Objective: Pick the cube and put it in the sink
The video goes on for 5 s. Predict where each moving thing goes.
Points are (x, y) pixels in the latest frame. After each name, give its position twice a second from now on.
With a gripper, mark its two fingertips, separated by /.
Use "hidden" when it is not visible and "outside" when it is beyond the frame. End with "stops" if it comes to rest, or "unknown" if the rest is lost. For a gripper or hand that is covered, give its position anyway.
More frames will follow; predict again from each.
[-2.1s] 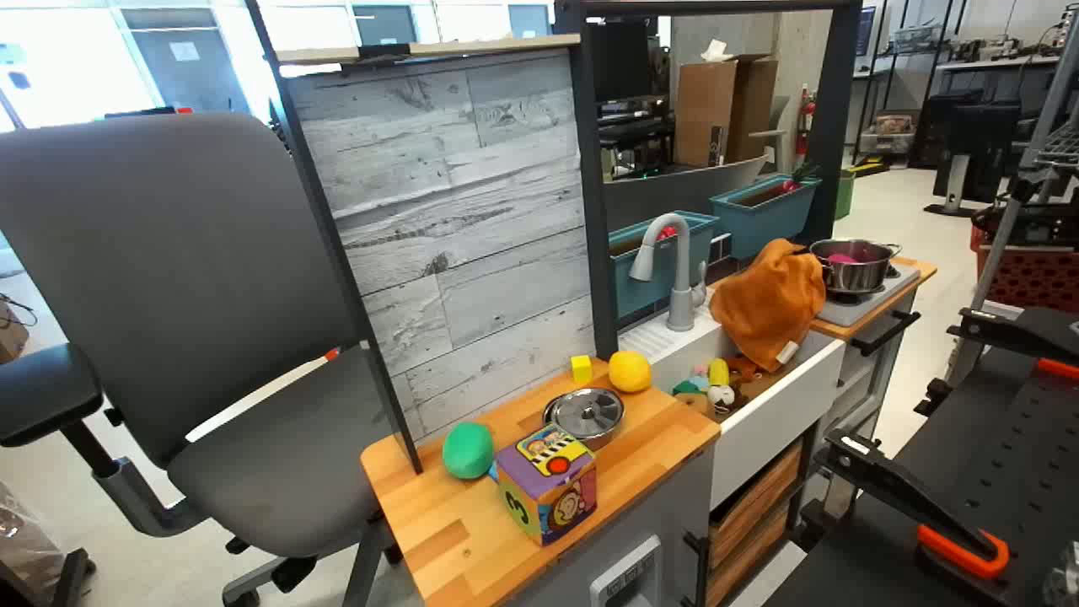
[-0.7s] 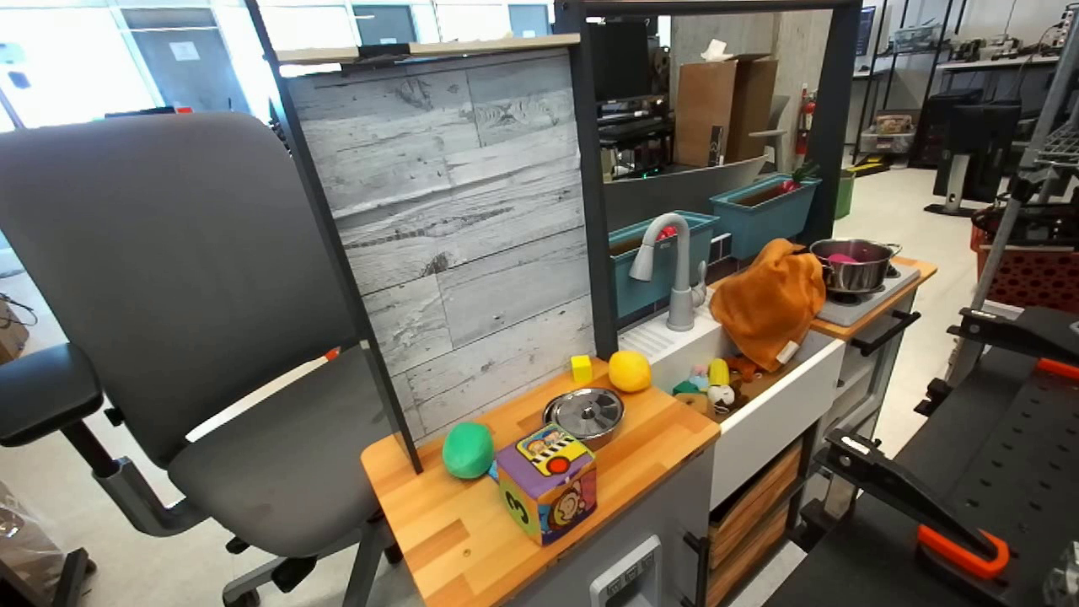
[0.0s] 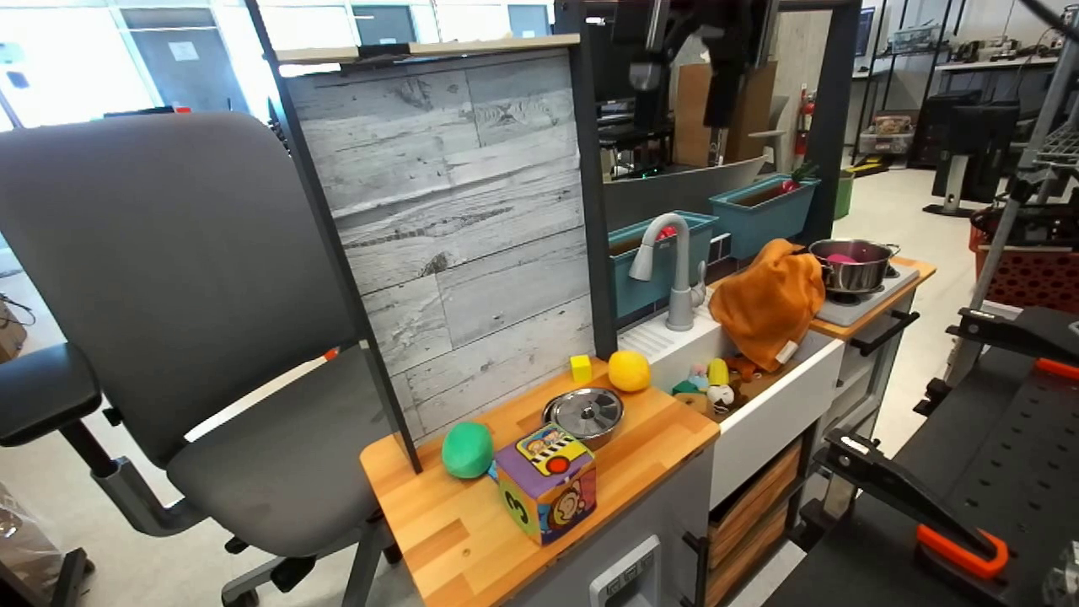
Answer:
colorful soft picture cube: (545, 484) (545, 484) (545, 484) (542, 481) (534, 470) (519, 467) (508, 473) (513, 470) (513, 470) (514, 474) (518, 482)
gripper: (712, 132)/(647, 136) (683, 264)/(625, 295) (651, 345)/(593, 379) (599, 414)/(540, 457) (560, 419)/(501, 460) (539, 429)/(513, 447) (544, 437)/(544, 437) (552, 401)/(551, 402) (565, 370)/(532, 393) (575, 387)/(514, 428) (574, 448)/(524, 487)

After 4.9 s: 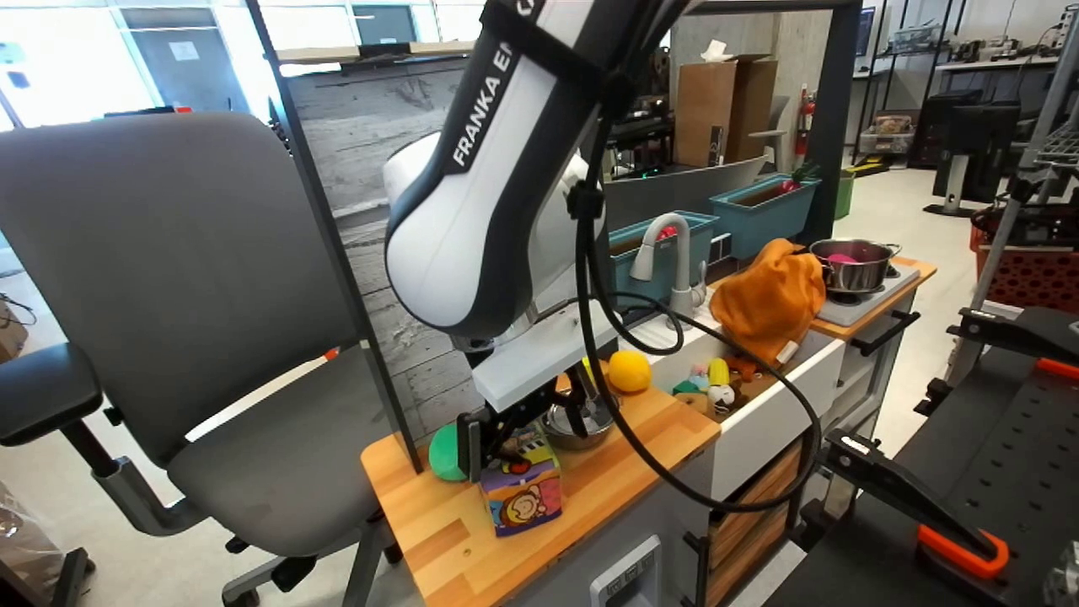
colorful soft picture cube: (518, 482) (514, 481) (497, 482) (487, 457) (486, 388) (555, 308) (644, 243) (696, 249) (697, 319) (706, 352) (723, 357)
gripper: (579, 436)/(521, 481) (557, 461)/(530, 481) (529, 456)/(529, 456) (520, 434)/(520, 434) (523, 365)/(523, 365) (590, 295)/(590, 295) (674, 240)/(674, 240) (731, 239)/(731, 239) (738, 263)/(738, 263) (740, 262)/(709, 264) (758, 248)/(695, 256)

